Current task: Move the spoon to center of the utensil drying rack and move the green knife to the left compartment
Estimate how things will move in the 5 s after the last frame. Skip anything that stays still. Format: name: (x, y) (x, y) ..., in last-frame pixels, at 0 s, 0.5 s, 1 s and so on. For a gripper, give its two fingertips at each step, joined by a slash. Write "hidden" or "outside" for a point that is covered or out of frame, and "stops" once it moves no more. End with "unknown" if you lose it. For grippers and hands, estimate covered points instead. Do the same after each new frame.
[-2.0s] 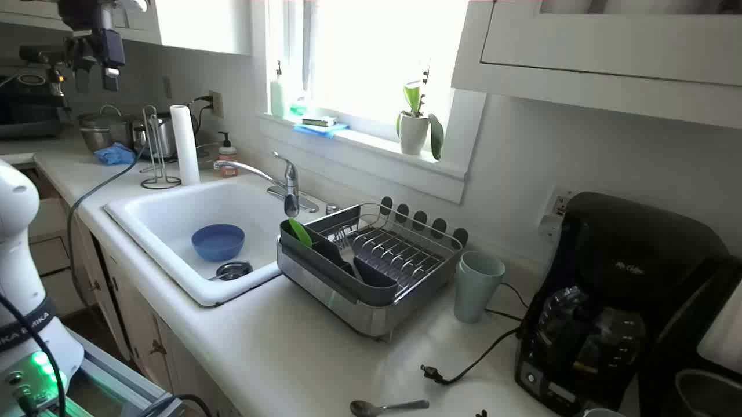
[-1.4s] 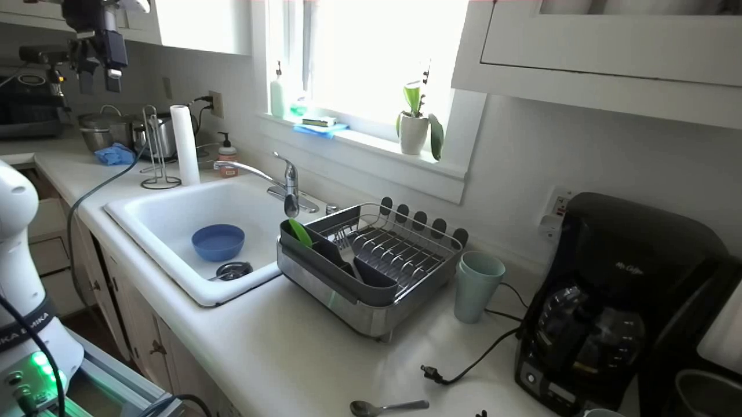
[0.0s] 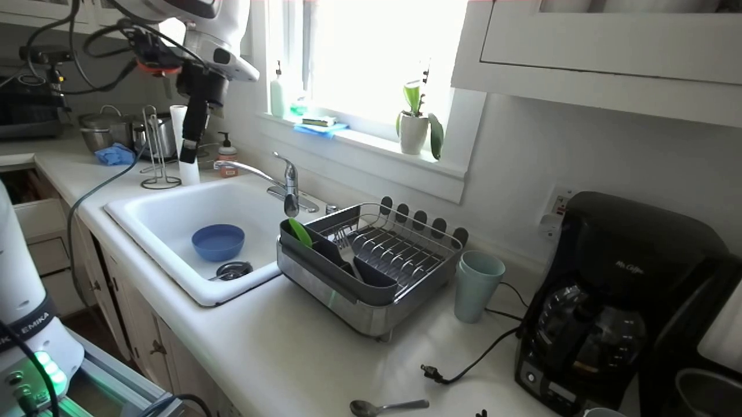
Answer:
metal spoon: (296, 228) (296, 228) (296, 228) (296, 228) (296, 228) (298, 221) (305, 199) (314, 177) (314, 194) (321, 209) (321, 228)
gripper: (187, 162)/(190, 162) (250, 187)/(256, 178) (279, 198)/(284, 185) (290, 206)/(292, 196) (294, 206)/(295, 203) (299, 200)/(299, 199) (306, 170)/(306, 170) (313, 150)/(313, 149) (312, 168)/(312, 167) (321, 181)/(321, 180) (321, 202)/(321, 201)

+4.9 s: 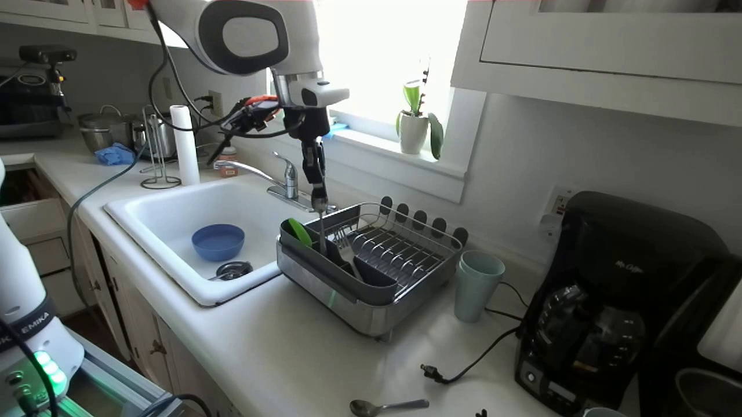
metal spoon: (321, 225) (321, 239) (324, 250) (327, 262) stops
gripper: (321, 197)/(322, 196) (320, 215)/(321, 214) (319, 222)/(321, 213) (305, 224)/(308, 207) (293, 225)/(296, 210) (289, 236)/(296, 220) (288, 241)/(294, 230) (292, 239)/(296, 230) (297, 233)/(299, 229) (299, 230)/(299, 230) (300, 221)/(301, 220)

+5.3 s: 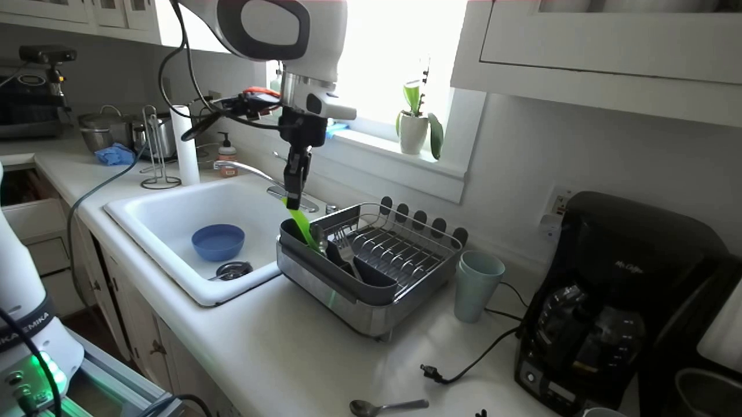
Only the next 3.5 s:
green plastic knife: (305, 229) (290, 207) (281, 189) (275, 194) (277, 209) (283, 226) (292, 254) (292, 254)
gripper: (293, 209)/(293, 208) (276, 179)/(276, 179) (267, 161)/(267, 161) (262, 165)/(262, 165) (265, 182)/(265, 181) (271, 197)/(271, 196) (273, 208)/(273, 205) (283, 203)/(282, 190)

